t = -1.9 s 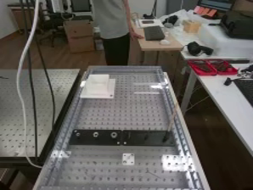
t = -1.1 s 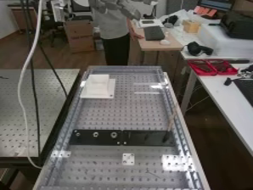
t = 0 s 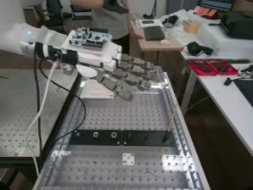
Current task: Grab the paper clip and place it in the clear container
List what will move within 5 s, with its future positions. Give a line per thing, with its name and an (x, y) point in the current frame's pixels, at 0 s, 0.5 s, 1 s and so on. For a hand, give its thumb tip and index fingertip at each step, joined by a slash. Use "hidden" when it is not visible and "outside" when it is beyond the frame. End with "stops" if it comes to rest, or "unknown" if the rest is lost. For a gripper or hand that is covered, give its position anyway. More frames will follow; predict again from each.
five-fingered robot hand: (125, 68)/(155, 67) (113, 97)/(142, 102) (115, 110)/(143, 119) (117, 124)/(143, 137) (120, 131)/(150, 148) (122, 130)/(159, 150) (123, 133)/(154, 150) (123, 135)/(148, 149) (126, 140)/(145, 150) (129, 146)/(144, 153) (132, 151)/(145, 156)
human hand in black glove on the left: (124, 8)/(129, 11) (124, 18)/(129, 21) (126, 23)/(131, 26) (128, 28)/(133, 31) (129, 30)/(134, 34) (129, 30)/(134, 34) (129, 31)/(134, 35) (129, 32)/(134, 36) (130, 33)/(135, 37) (131, 35)/(136, 38) (132, 36)/(137, 40)

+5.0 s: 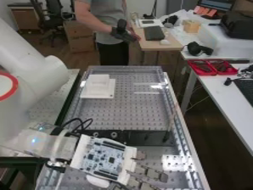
five-fingered robot hand: (132, 151)/(145, 156) (134, 155)/(145, 160) (133, 156)/(145, 162) (133, 156)/(142, 161) (133, 156)/(140, 161) (133, 156)/(141, 161) (133, 156)/(141, 160) (133, 154)/(141, 158) (131, 131)/(138, 133) (136, 67)/(143, 63) (146, 47)/(155, 43)
human hand in black glove on the left: (132, 36)/(137, 40) (132, 38)/(136, 41) (132, 39)/(136, 42) (131, 40)/(135, 44) (131, 41)/(135, 44) (131, 41)/(135, 44) (132, 41)/(136, 44) (132, 38)/(136, 41) (134, 25)/(138, 25) (133, 8)/(138, 8) (134, 7)/(138, 6)

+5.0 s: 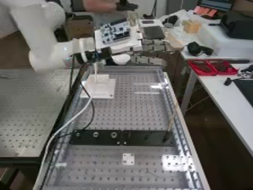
five-fingered robot hand: (146, 47)/(155, 43) (150, 54)/(159, 51) (152, 65)/(161, 62) (154, 76)/(162, 73) (152, 78)/(164, 75) (149, 67)/(167, 65) (143, 51)/(166, 48) (132, 36)/(159, 31) stops
human hand in black glove on the left: (134, 7)/(138, 6) (135, 11)/(139, 12) (136, 16)/(141, 16) (136, 20)/(141, 21) (136, 18)/(141, 20) (131, 8)/(137, 10) (127, 0)/(132, 1) outside outside outside outside
bare human hand on the right: outside (130, 32)/(137, 34) (130, 36)/(138, 37) (130, 37)/(139, 38) (130, 36)/(139, 38) (139, 35)/(148, 36) (145, 34)/(155, 34) outside outside outside outside

